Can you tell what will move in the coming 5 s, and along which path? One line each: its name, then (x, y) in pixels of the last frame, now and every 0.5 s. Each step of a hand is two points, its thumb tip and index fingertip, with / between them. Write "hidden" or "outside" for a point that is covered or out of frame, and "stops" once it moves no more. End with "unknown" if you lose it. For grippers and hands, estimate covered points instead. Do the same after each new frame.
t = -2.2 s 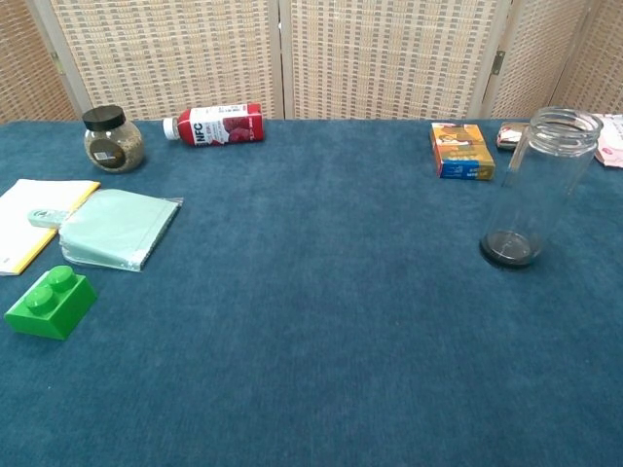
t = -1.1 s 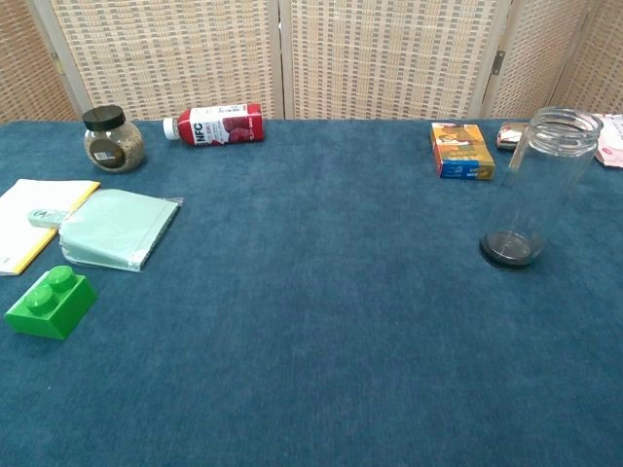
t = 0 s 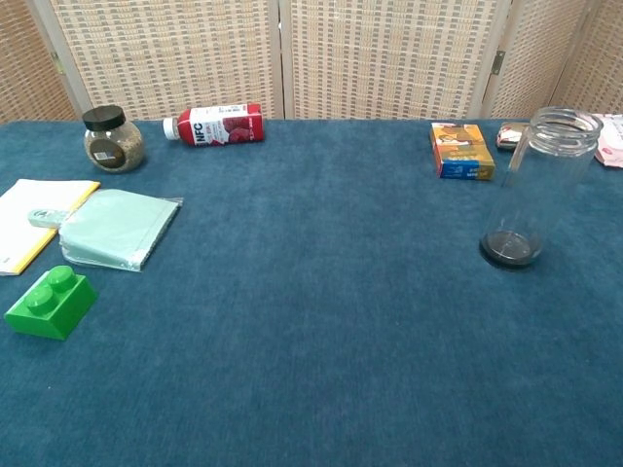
round metal tea strainer: hidden hidden (591, 83) (576, 89) (568, 110) (569, 120) (566, 128) stops
right robot hand: outside outside (582, 71)/(598, 55) (568, 79)/(582, 60) (560, 101)/(571, 82) (561, 112)/(567, 92) (562, 124)/(549, 102) (571, 113)/(534, 79) (621, 117)/(587, 84) (621, 144)/(603, 111) (621, 151)/(586, 121)

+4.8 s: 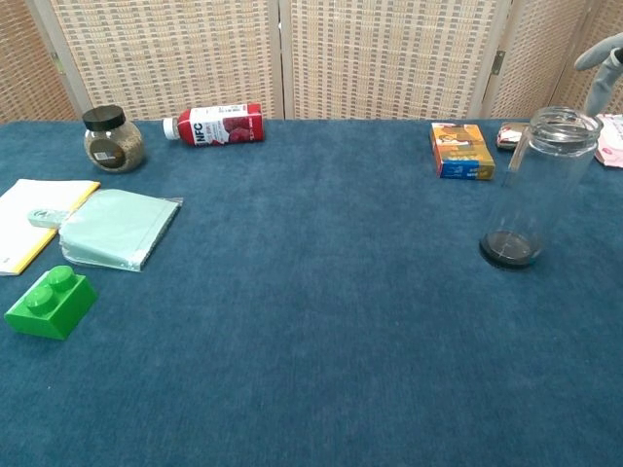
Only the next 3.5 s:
right robot hand: (621, 147)/(589, 117) (621, 157)/(582, 127) (621, 164)/(580, 132) (621, 156)/(578, 123) outside outside outside outside

